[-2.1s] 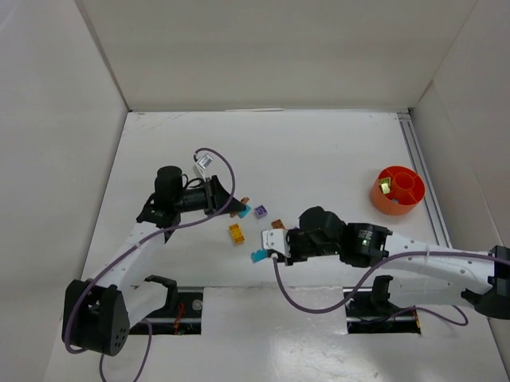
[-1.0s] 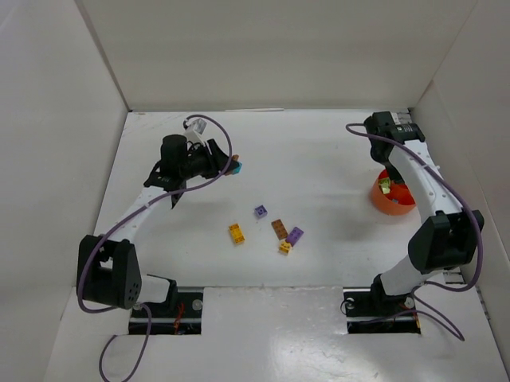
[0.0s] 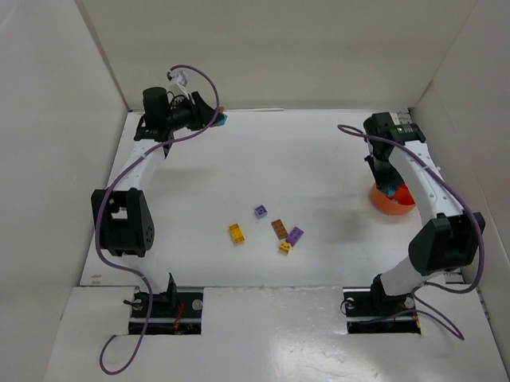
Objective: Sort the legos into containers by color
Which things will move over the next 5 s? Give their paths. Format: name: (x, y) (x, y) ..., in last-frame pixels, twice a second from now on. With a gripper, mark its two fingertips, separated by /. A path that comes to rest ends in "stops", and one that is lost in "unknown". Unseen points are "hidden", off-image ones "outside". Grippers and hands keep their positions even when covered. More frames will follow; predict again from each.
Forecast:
long teal lego brick: (390, 190) (410, 202) (413, 202) (409, 198) (404, 195) (396, 189) (392, 186) (389, 186) (388, 186) (388, 186) hidden
small teal lego brick: (221, 120) (223, 128) (220, 129) (220, 129) (220, 130) (220, 131) (220, 131) (221, 131) (231, 133) (274, 171) (293, 185)
brown lego plate: (218, 115) (219, 124) (216, 125) (216, 126) (216, 127) (216, 127) (216, 127) (217, 128) (227, 129) (274, 162) (293, 175)
light green lego piece: hidden (385, 185) (385, 185) (385, 185) (385, 185) hidden hidden hidden (386, 170) hidden hidden
robot's left gripper: (217, 116)/(222, 115) (218, 124)/(223, 123) (216, 125)/(221, 124) (216, 126)/(221, 125) (216, 126)/(221, 126) (216, 127)/(221, 127) (216, 127)/(221, 127) (216, 128)/(221, 127) (229, 129)/(232, 129) (276, 162)/(275, 168) (293, 175)/(293, 183)
robot's right gripper: (390, 191)/(395, 190) (410, 208)/(416, 208) (415, 204)/(421, 203) (408, 203)/(414, 202) (407, 199)/(412, 198) (397, 194)/(403, 192) (392, 187)/(397, 185) (390, 187)/(398, 184) (353, 157)/(364, 152) (291, 164)/(295, 156) (299, 176)/(301, 164)

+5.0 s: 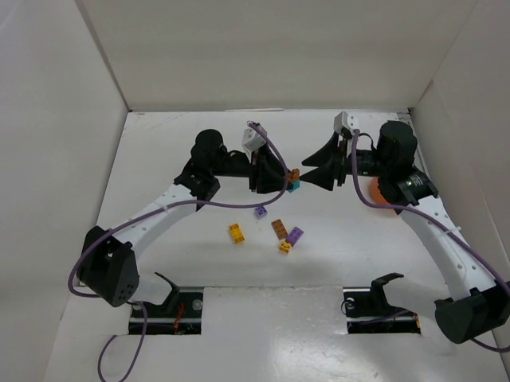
small teal lego brick: (294, 185) (294, 188) (291, 189) (294, 184) (295, 182) (293, 180) (293, 182) (295, 184) (296, 185) hidden (382, 182)
brown lego plate: (293, 175) (292, 177) (288, 178) (290, 174) (290, 174) (289, 172) (289, 175) (290, 177) (290, 177) (282, 168) (277, 168)
robot's left gripper: (293, 175)/(293, 183) (294, 177)/(294, 185) (290, 178)/(291, 186) (292, 173)/(293, 182) (292, 172)/(293, 181) (291, 171)/(293, 180) (291, 175)/(292, 184) (291, 175)/(292, 184) (291, 178)/(292, 186) (282, 167)/(285, 175) (276, 169)/(280, 175)
robot's right gripper: (299, 176)/(301, 164) (296, 181)/(300, 167) (293, 182)/(297, 165) (289, 197)/(294, 172) (290, 189)/(296, 165) (291, 185)/(293, 172) (291, 188)/(293, 171) (291, 186)/(291, 177) (303, 189)/(305, 181) (351, 184)/(358, 178) (389, 184)/(399, 183)

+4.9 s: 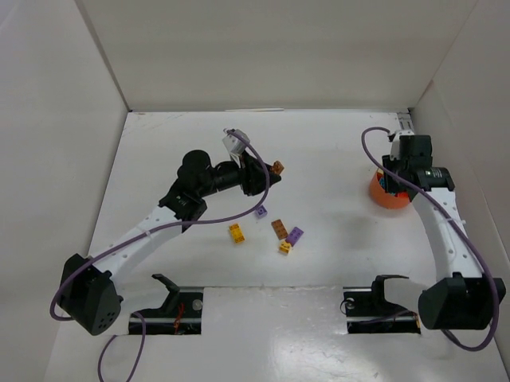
brown lego plate: (277, 168) (277, 170) (277, 170) (277, 172) (276, 173) (277, 175) (278, 178) (280, 181) (279, 178) (295, 166) (363, 165)
robot's left gripper: (276, 169)/(280, 175) (276, 171)/(280, 176) (276, 171)/(280, 177) (275, 173)/(279, 178) (274, 173)/(278, 178) (277, 179)/(280, 187) (284, 179)/(287, 187) (281, 178)/(285, 186) (281, 176)/(285, 184) (279, 169)/(290, 188) (247, 160)/(269, 174)
robot's right gripper: (390, 185)/(400, 184) (387, 179)/(396, 178) (383, 177)/(392, 176) (383, 179)/(392, 179) (382, 182)/(396, 183) (358, 169)/(373, 167) (294, 179)/(300, 172) (281, 178)/(286, 173) (282, 178)/(286, 174) (289, 169)/(291, 168) (375, 156)/(378, 156)

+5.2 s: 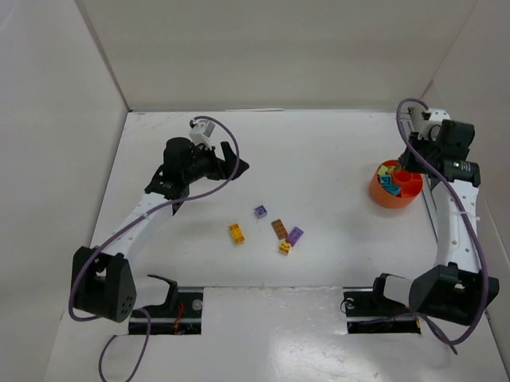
brown lego plate: (398, 166) (415, 172) (408, 166) (408, 167) (408, 169) (407, 173) hidden hidden hidden hidden hidden
robot's left gripper: (227, 163)/(249, 165) (227, 178)/(247, 176) (222, 188)/(244, 184) (219, 193)/(240, 187) (218, 196)/(239, 191) (218, 196)/(239, 190) (218, 196)/(239, 191) (210, 197)/(232, 189) (198, 204)/(220, 194) (197, 212)/(219, 202) (196, 212)/(219, 202)
robot's right gripper: (400, 159)/(404, 160) (419, 164)/(423, 165) (411, 158)/(414, 159) (411, 164)/(415, 164) (411, 166)/(414, 166) (411, 168)/(414, 168) (399, 174)/(411, 176) (328, 169)/(339, 162) (265, 215)/(274, 206) (269, 230)/(279, 221) (273, 229)/(279, 226)

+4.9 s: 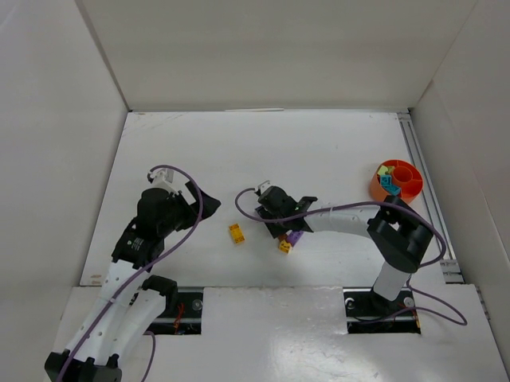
brown lego plate: (280, 231) (279, 224) hidden hidden hidden hidden hidden hidden hidden (404, 173) (404, 173)
robot's left gripper: (196, 212)/(219, 202) (196, 212)/(219, 202) (201, 206)/(223, 197) (213, 197)/(234, 188) (216, 192)/(237, 184) (216, 192)/(237, 184) (216, 191)/(237, 183) (215, 190)/(236, 183) (208, 197)/(229, 189) (195, 218)/(216, 206) (199, 221)/(219, 209)
robot's right gripper: (272, 230)/(280, 225) (271, 220)/(277, 216) (349, 151)/(358, 150) (398, 159)/(407, 160) (406, 157)/(415, 159) (402, 160)/(411, 162) (400, 167)/(409, 169) (399, 163)/(416, 165) (340, 172)/(360, 164) (253, 222)/(266, 208) (252, 217)/(264, 209)

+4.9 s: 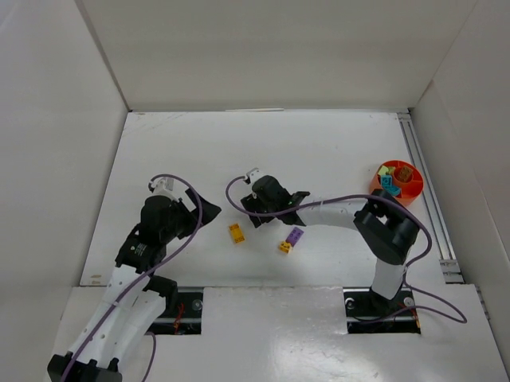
robot's left gripper: (198, 220)/(219, 208) (200, 217)/(220, 206) (201, 216)/(221, 205) (208, 206)/(228, 197) (216, 204)/(236, 197) (218, 203)/(238, 197) (218, 203)/(238, 197) (217, 201)/(237, 196) (217, 205)/(236, 198) (217, 212)/(235, 207) (220, 217)/(237, 214)
robot's right gripper: (251, 218)/(265, 208) (256, 214)/(263, 210) (272, 189)/(280, 186) (407, 174)/(418, 177) (417, 188)/(428, 191) (411, 186)/(421, 188) (410, 184)/(420, 186) (408, 182)/(424, 185) (326, 188)/(343, 183) (287, 229)/(306, 231) (280, 235)/(299, 240)

